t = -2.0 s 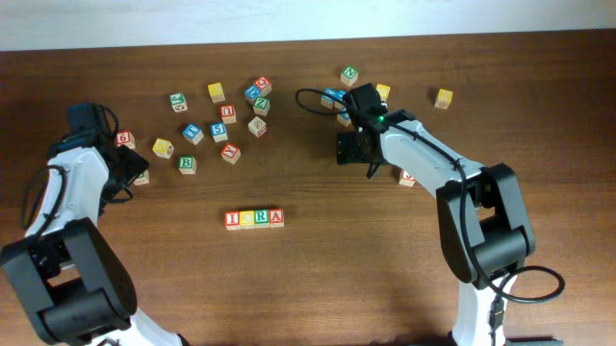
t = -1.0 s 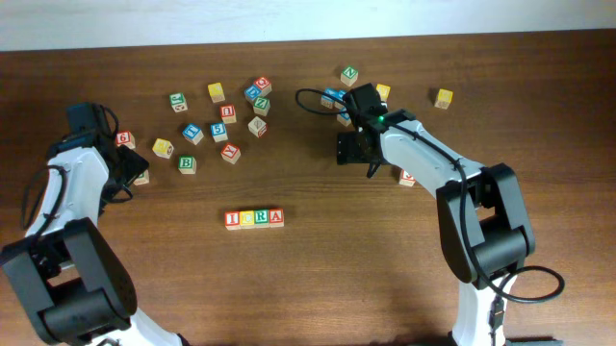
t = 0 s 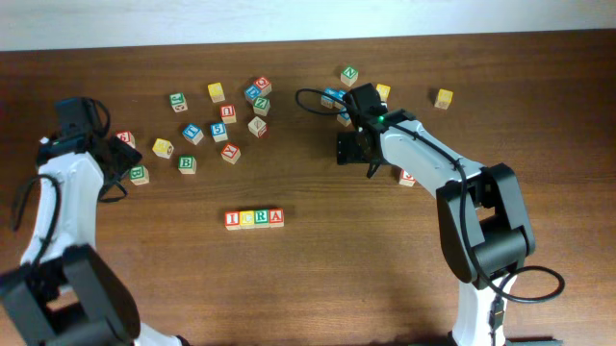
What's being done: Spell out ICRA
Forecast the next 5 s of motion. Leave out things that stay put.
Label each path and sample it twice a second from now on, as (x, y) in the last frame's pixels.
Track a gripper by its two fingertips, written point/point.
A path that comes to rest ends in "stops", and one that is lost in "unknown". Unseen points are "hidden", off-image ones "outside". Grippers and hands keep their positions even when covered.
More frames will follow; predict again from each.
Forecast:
robot's left gripper: (92, 202)/(126, 166) (85, 237)/(120, 194) (96, 255)/(131, 213) (64, 190)/(96, 147) (104, 209)/(140, 174) (122, 220)/(159, 194) (113, 221)/(152, 201) (130, 226)/(167, 205) (137, 233)/(174, 210) stops

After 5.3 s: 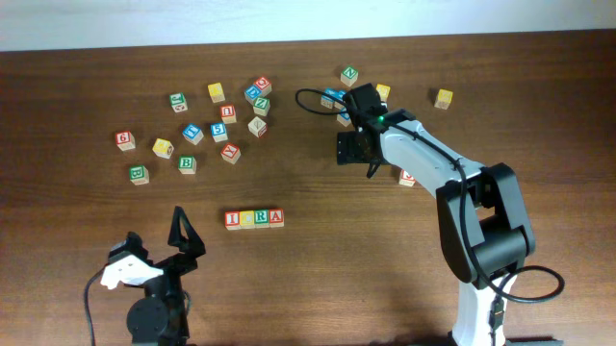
robot's left gripper: (135, 232)/(175, 211) (134, 230)/(182, 212) (134, 229)/(182, 212) (136, 229)/(185, 212) (155, 223)/(204, 215) stops
robot's right gripper: (347, 153)/(388, 153) (347, 153)/(388, 153) (347, 153)/(388, 153) (348, 153)/(388, 153) (347, 153)/(388, 153) (347, 153)/(388, 153) (348, 153)/(388, 153) (348, 153)/(388, 153) (348, 153)/(388, 153) (347, 153)/(388, 153) (348, 134)/(391, 135)

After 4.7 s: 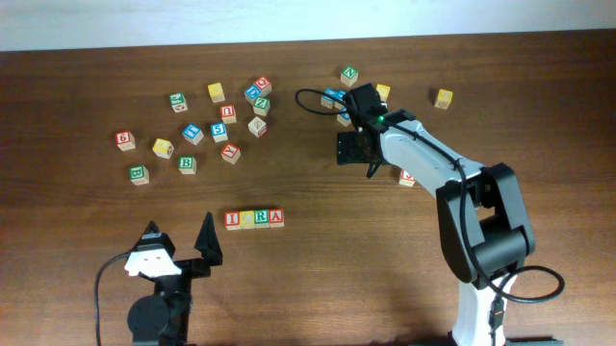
robot's right gripper: (347, 153)/(388, 153) (353, 110)/(400, 113) (370, 87)/(422, 91) (384, 81)/(440, 86) (374, 105)/(426, 109) (382, 156)/(432, 158) (398, 201)/(447, 202) (407, 240)/(453, 241) (420, 237)/(465, 241) (428, 219)/(472, 225) (448, 194)/(492, 194)

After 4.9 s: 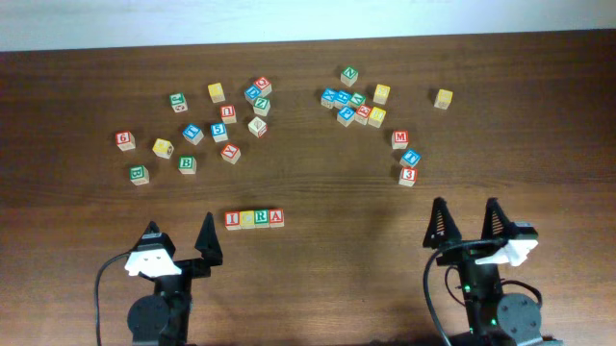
robot's right gripper: (440, 199)/(484, 200) (439, 197)/(481, 199) (430, 204)/(473, 208) (430, 204)/(473, 208) (430, 204)/(473, 208) (427, 208)/(477, 205) stops

